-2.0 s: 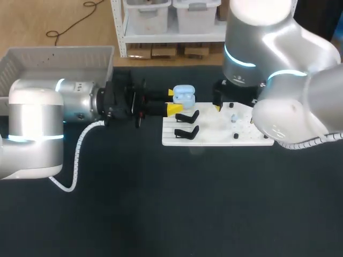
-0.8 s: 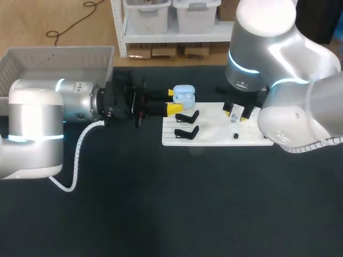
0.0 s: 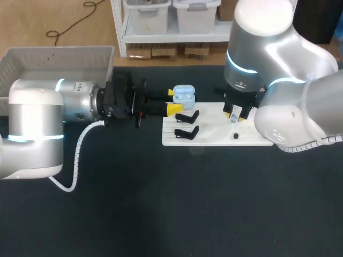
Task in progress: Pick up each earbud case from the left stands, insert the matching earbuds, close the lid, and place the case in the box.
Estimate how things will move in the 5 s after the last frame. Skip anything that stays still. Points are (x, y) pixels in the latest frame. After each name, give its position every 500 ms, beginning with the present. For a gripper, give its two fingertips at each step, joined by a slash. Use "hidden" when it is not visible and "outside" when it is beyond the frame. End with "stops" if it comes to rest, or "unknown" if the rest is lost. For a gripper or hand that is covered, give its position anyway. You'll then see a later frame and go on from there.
light blue earbud: (234, 117) (234, 117) (234, 117) (234, 117) (235, 116) (243, 108) (243, 99) (236, 91) (229, 84) (226, 80) (210, 71)
robot's right gripper: (232, 117)/(240, 120) (230, 117)/(239, 121) (231, 119)/(239, 122) (232, 118)/(239, 121) (233, 118)/(239, 120) (239, 109)/(244, 111) (249, 98)/(255, 100) (235, 88)/(242, 88) (226, 85)/(233, 85) (226, 80)/(233, 80) (207, 71)/(215, 70)

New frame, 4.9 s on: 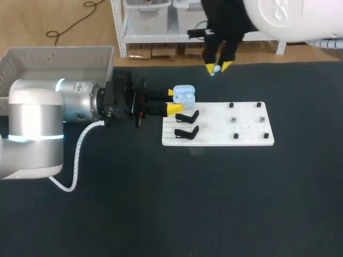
light blue earbud: (215, 70) (188, 75) (178, 79) (177, 79) (177, 86) (178, 88) (179, 91) (179, 92) stops
robot's right gripper: (213, 71)/(220, 70) (184, 77)/(191, 76) (175, 81)/(181, 79) (174, 81)/(180, 79) (173, 88)/(179, 86) (175, 91)/(180, 89) (176, 92)/(182, 90) (177, 95)/(183, 92) (177, 93)/(183, 91) (176, 95)/(182, 92) (171, 96)/(183, 92)

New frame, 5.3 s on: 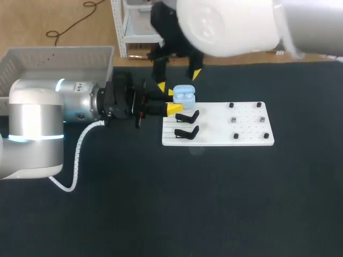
light blue earbud case: (184, 97) (184, 97) (184, 97) (184, 97) (184, 97) (184, 97) (184, 97) (183, 96) (183, 93) (174, 89) (135, 73)
robot's left gripper: (183, 98)/(182, 105) (183, 98)/(182, 105) (183, 98)/(182, 105) (183, 98)/(182, 105) (183, 98)/(182, 105) (183, 98)/(182, 105) (183, 98)/(182, 105) (183, 98)/(182, 105) (183, 98)/(182, 105) (178, 87)/(178, 94) (133, 64)/(136, 70)
robot's right gripper: (164, 88)/(191, 78) (192, 66)/(230, 61) (190, 79)/(226, 75) (189, 83)/(225, 79) (190, 75)/(228, 70) (191, 71)/(227, 64) (189, 80)/(223, 73) (183, 90)/(218, 83) (189, 75)/(226, 66) (190, 69)/(227, 54) (201, 73)/(235, 57)

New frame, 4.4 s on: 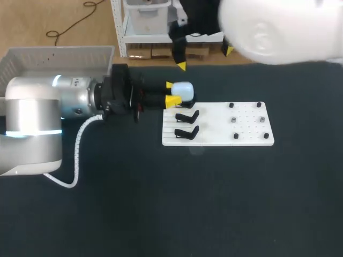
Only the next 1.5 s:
light blue earbud case: (182, 92) (143, 76) (104, 61) (72, 49)
robot's left gripper: (181, 90)/(181, 97) (148, 70)/(150, 76) (82, 53)/(87, 58) (64, 49)/(69, 52)
robot's right gripper: (187, 67)/(225, 53) (201, 72)/(235, 57) stops

